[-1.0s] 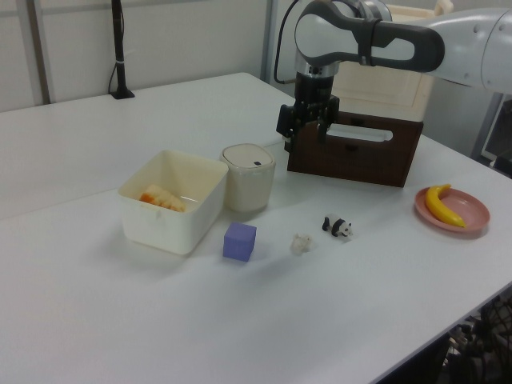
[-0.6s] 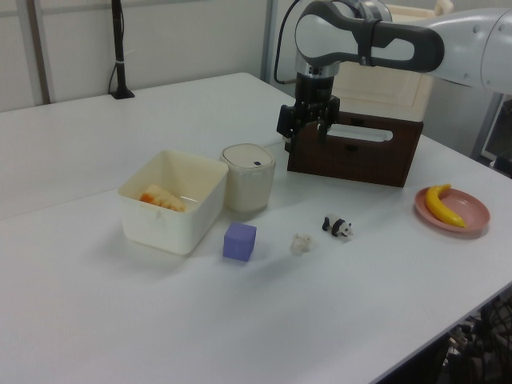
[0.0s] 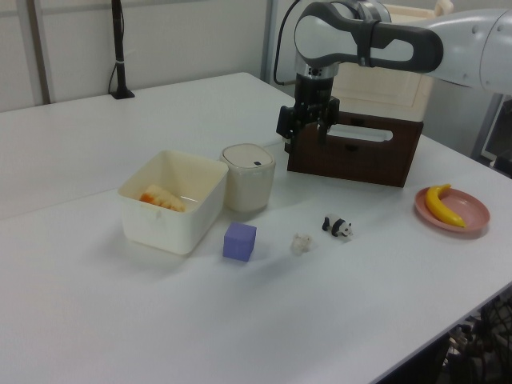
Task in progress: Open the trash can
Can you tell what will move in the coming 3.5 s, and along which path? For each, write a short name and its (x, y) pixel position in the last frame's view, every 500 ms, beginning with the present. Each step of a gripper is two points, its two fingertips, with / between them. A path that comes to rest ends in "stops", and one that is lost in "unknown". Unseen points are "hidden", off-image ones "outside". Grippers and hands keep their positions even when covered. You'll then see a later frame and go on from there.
gripper: (319, 143)/(290, 152) (319, 144)/(289, 152) (318, 145)/(289, 153) (312, 150)/(295, 156) (296, 145)/(292, 146) (268, 153)/(263, 154) (263, 161)/(257, 163) (286, 143)/(275, 146)

